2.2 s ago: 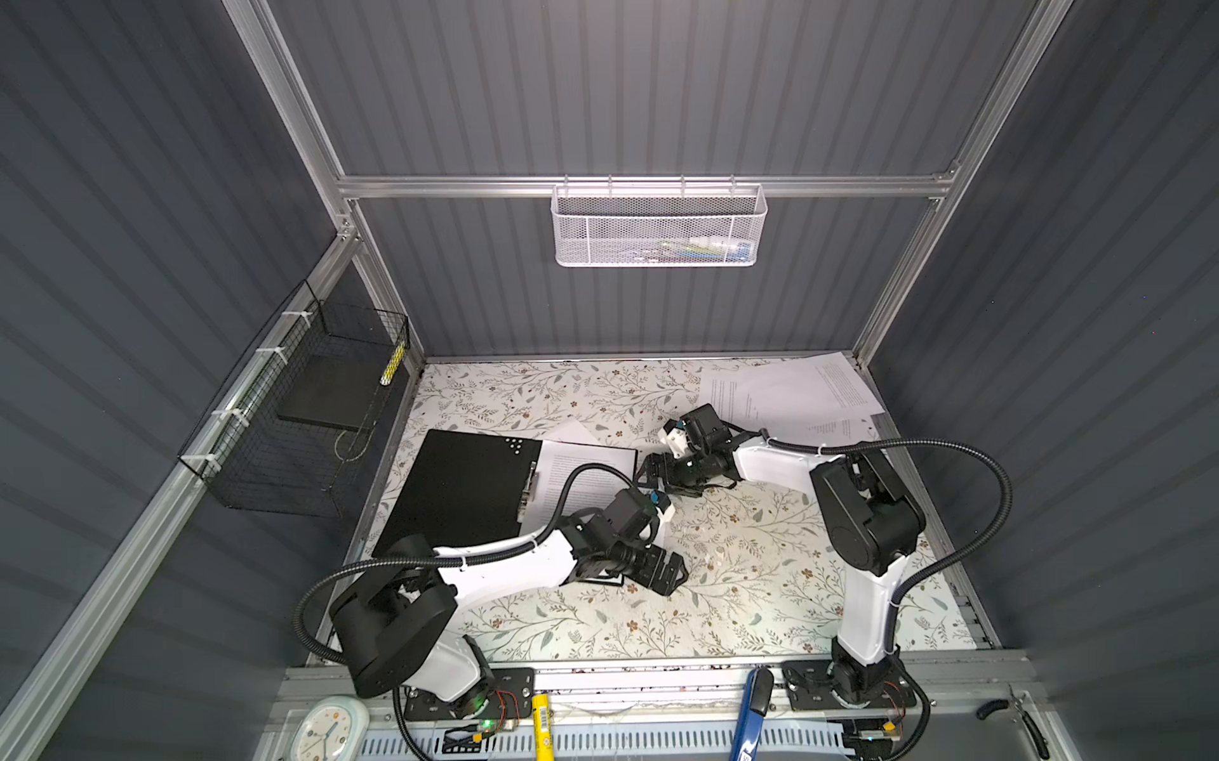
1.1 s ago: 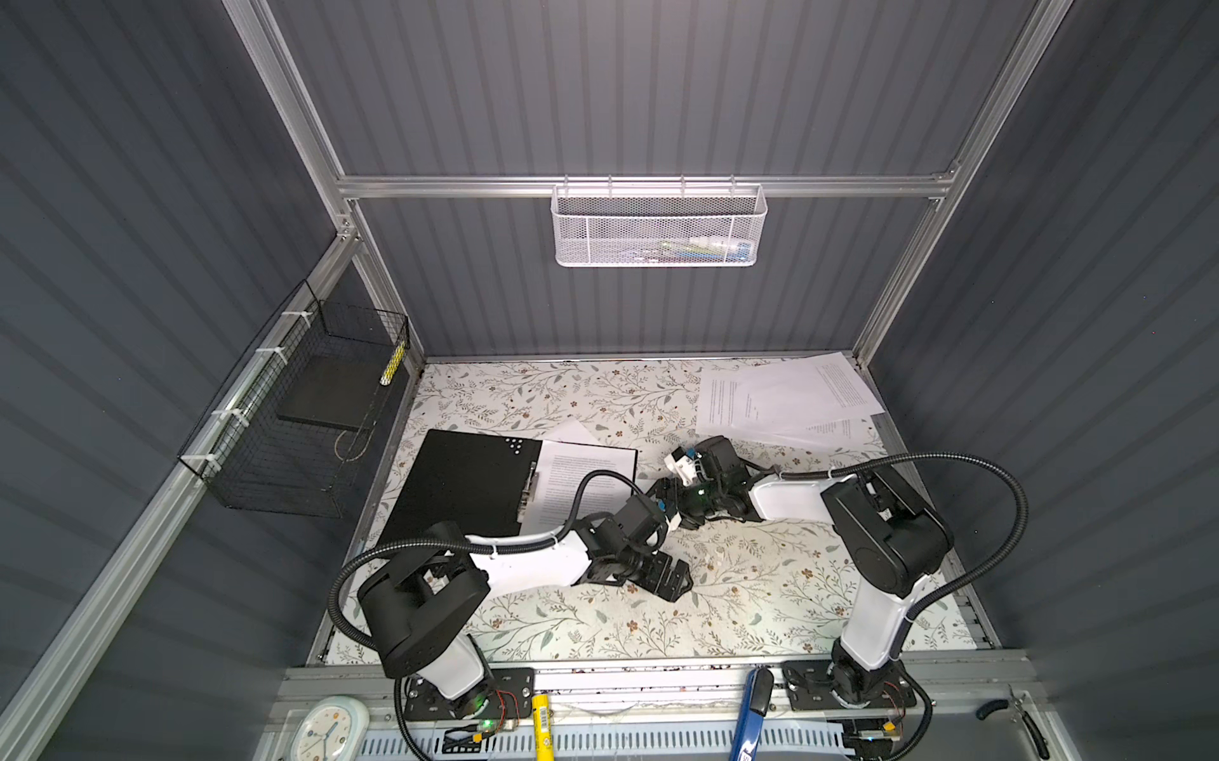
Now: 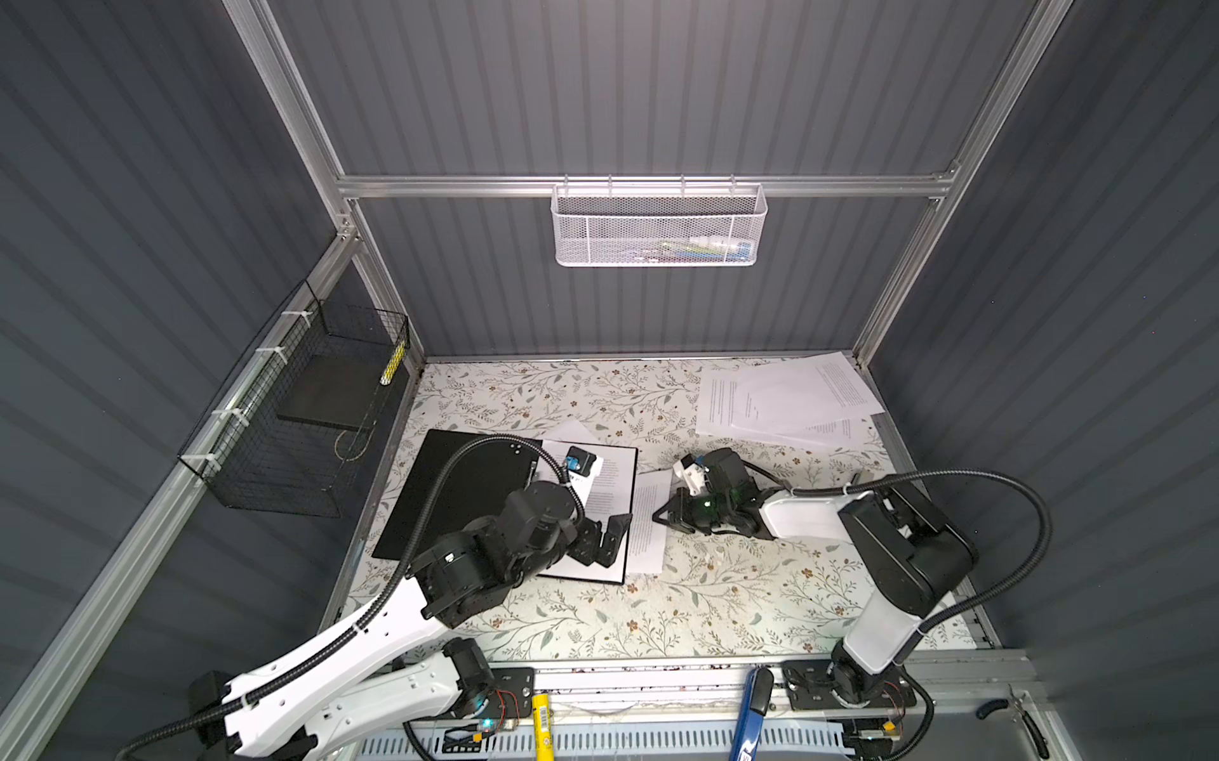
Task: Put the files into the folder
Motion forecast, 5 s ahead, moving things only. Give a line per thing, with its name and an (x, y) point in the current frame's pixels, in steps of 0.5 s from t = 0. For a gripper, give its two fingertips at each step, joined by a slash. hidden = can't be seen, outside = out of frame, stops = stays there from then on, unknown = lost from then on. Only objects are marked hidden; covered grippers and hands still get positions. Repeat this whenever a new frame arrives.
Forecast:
printed paper sheet: (619, 519) (682, 479) (707, 441) (654, 459) (599, 487) (605, 506) (593, 502) (588, 508) stops
robot's left gripper: (580, 492)/(630, 518) (565, 495)/(616, 522) (553, 494)/(605, 520) (526, 497)/(580, 520) (498, 493)/(556, 510) (498, 492)/(556, 509) (500, 492)/(559, 509) (503, 492)/(561, 510) (506, 492)/(563, 510) (518, 496)/(575, 511) (512, 514)/(556, 496)
robot's right gripper: (654, 518)/(655, 518) (717, 474)/(719, 475) (710, 432)/(712, 432) (645, 451)/(646, 450) (635, 467)/(636, 465) (624, 456)/(625, 455) (604, 451)/(604, 450) (597, 454)/(597, 450) (587, 454)/(592, 422) (607, 399)/(645, 382) (634, 454)/(669, 465)

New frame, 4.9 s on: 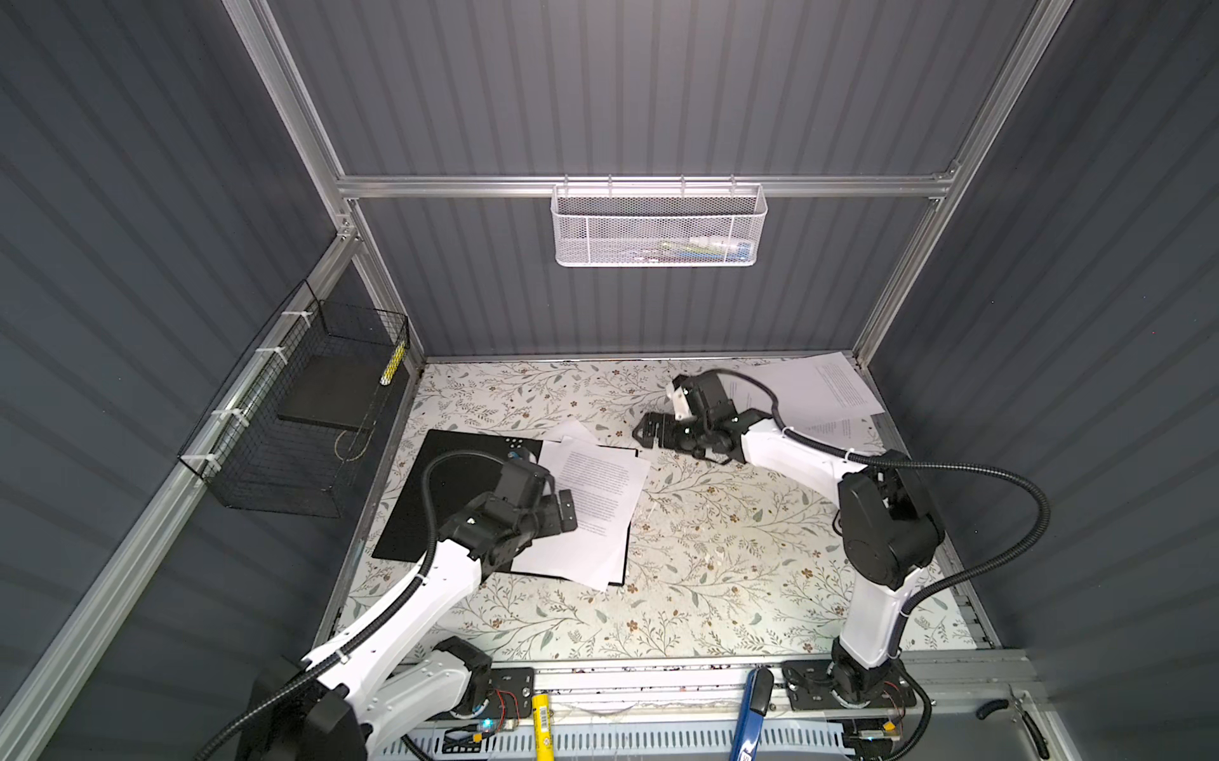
robot's left gripper: (523, 513)/(571, 504) (492, 524)/(530, 497) (501, 517)/(535, 491) (503, 533)/(537, 505) (504, 534)/(538, 506) (504, 535)/(538, 507) (502, 497)/(537, 471) (562, 435)/(596, 416) (568, 428)/(602, 411) (574, 428)/(608, 412) (629, 421)/(663, 412)
robot's right gripper: (634, 433)/(670, 440) (627, 464)/(659, 482) (615, 465)/(647, 488) (606, 453)/(637, 477) (596, 442)/(627, 465) (598, 447)/(629, 470) (605, 451)/(641, 465) (618, 473)/(654, 479) (649, 489)/(685, 494) (657, 497)/(691, 503) (677, 488)/(710, 499)

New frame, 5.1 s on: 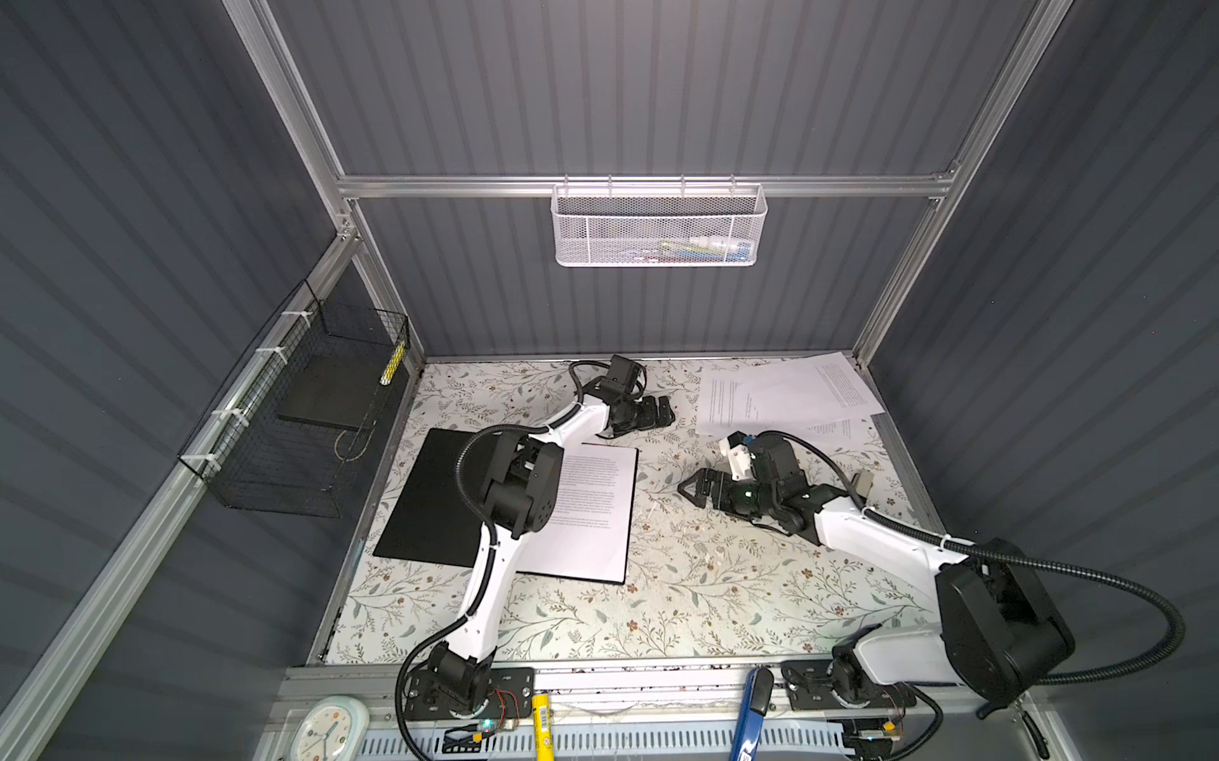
open black folder: (518, 502) (518, 502) (518, 502) (518, 502) (529, 495) (543, 485) (546, 481) (539, 478) stops
robot's left gripper: (636, 424)/(672, 416) (573, 411)/(612, 405) (571, 428)/(611, 425) (571, 434)/(611, 432) (575, 436)/(615, 433) (614, 434)/(653, 435) (618, 435)/(657, 435) (619, 434)/(657, 434) (626, 428)/(663, 429) (624, 429)/(659, 428) (615, 425)/(651, 422)
robot's right gripper: (679, 489)/(711, 499) (675, 493)/(706, 504) (673, 495)/(704, 506) (673, 495)/(704, 506) (673, 495)/(704, 506) (673, 498)/(704, 509) (647, 473)/(677, 486) (625, 467)/(656, 481) stops

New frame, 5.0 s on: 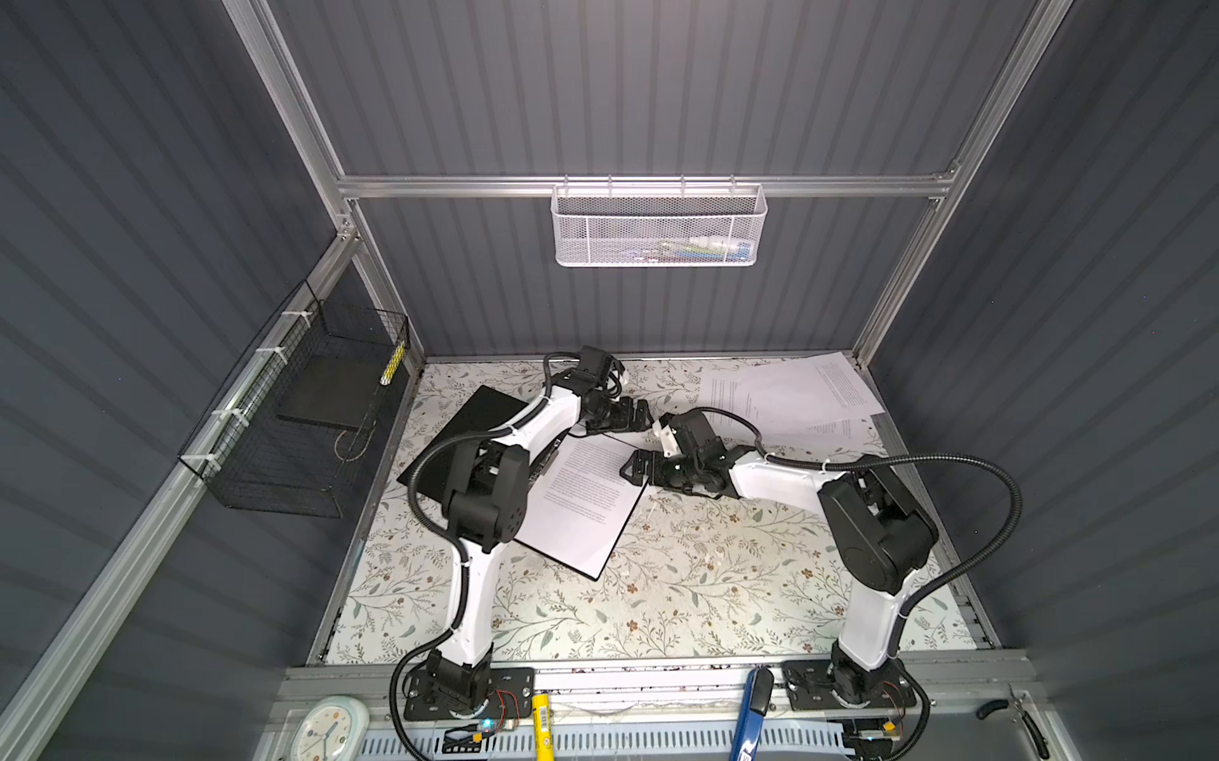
robot's left gripper: (615, 425)/(651, 422) (545, 429)/(577, 437) (532, 465)/(560, 476) (528, 465)/(551, 474) (534, 465)/(546, 470) (536, 450)/(549, 455) (543, 455)/(557, 461) (546, 457)/(551, 459) (545, 457)/(550, 458) (535, 458)/(539, 460) (516, 460)/(520, 461)
robot's right gripper: (621, 472)/(655, 479) (615, 426)/(639, 429) (607, 428)/(614, 430) (609, 425)/(615, 428) (614, 430)/(619, 432) (613, 427)/(618, 430) (612, 427)/(617, 430) (613, 425)/(618, 428) (612, 425)/(617, 428) (637, 381)/(643, 387) (637, 442)/(641, 445)

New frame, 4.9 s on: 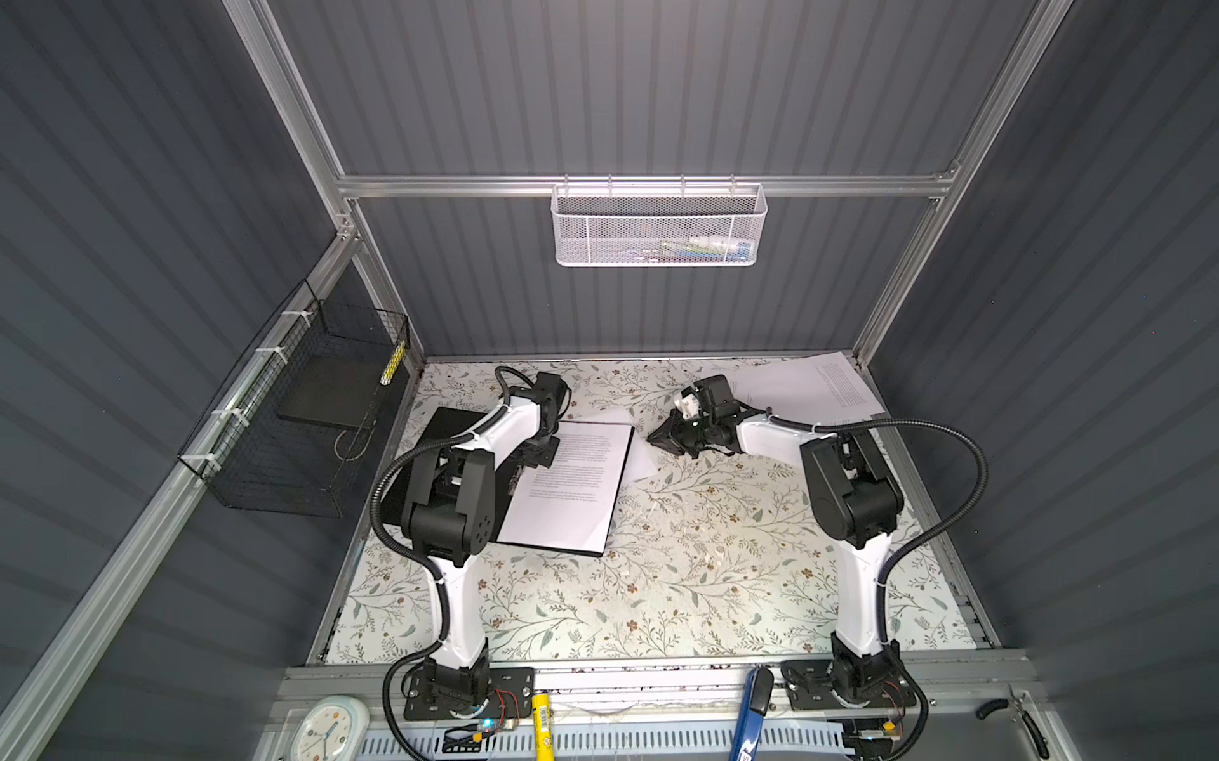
open black folder: (512, 476) (490, 476) (488, 474) (488, 472) (510, 471) (536, 466) stops
printed paper sheet: (570, 483) (545, 474) (545, 471) (545, 468) (566, 469) (593, 468) stops
printed paper sheet: (590, 460) (590, 460) (594, 461) (615, 471) (680, 513) (699, 527) stops
robot's left gripper: (522, 460)/(526, 461) (499, 456)/(503, 458) (497, 455)/(501, 456) (496, 452)/(500, 452) (515, 452)/(520, 453) (548, 447)/(553, 447) (556, 445)/(563, 446) (562, 436)/(589, 436) (654, 544)/(695, 565) (667, 566)/(709, 586) (668, 564)/(709, 584)
robot's right gripper: (646, 439)/(649, 442) (612, 449)/(618, 453) (605, 460)/(618, 465) (634, 467)/(652, 476) (735, 516)/(752, 535) (759, 512)/(784, 536) (749, 492)/(781, 517) (750, 491)/(781, 516) (751, 479)/(784, 506) (727, 484)/(763, 508) (722, 499)/(758, 524)

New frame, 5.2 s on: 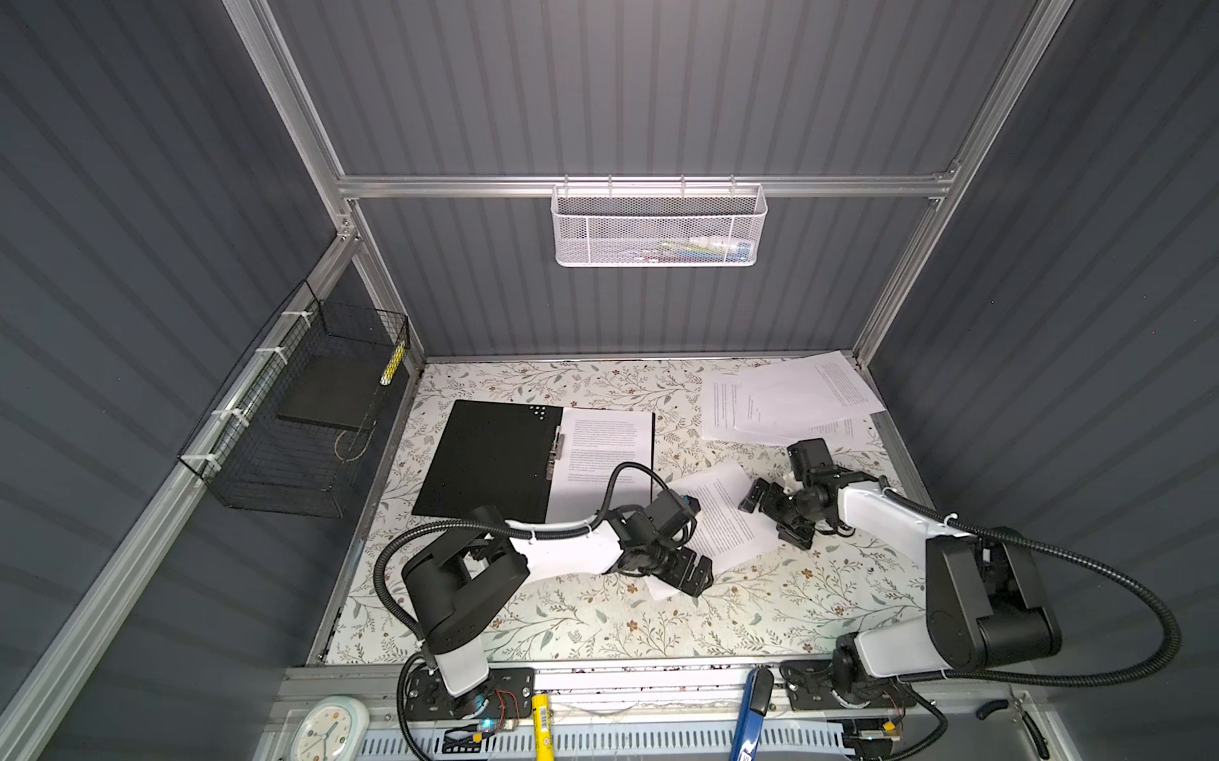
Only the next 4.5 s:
printed paper sheet: (701, 527) (712, 527) (709, 527) (693, 522) (686, 520) (685, 519) (684, 519) (715, 498) (758, 489) (761, 483)
robot's left gripper: (670, 563)/(710, 583) (671, 562)/(712, 582) (671, 562)/(712, 582) (672, 562)/(712, 582) (674, 562)/(713, 582) (674, 562)/(713, 583) (674, 562)/(713, 583) (676, 540)/(718, 561) (707, 528)/(742, 519) (755, 555)/(779, 528)
robot's right gripper: (740, 507)/(778, 535) (756, 514)/(796, 543) (753, 513)/(791, 543) (715, 508)/(745, 538) (711, 502)/(735, 528) (709, 485)/(724, 503) (721, 484)/(727, 491) (775, 467)/(776, 468) (816, 472)/(817, 473) (814, 467)/(815, 469)

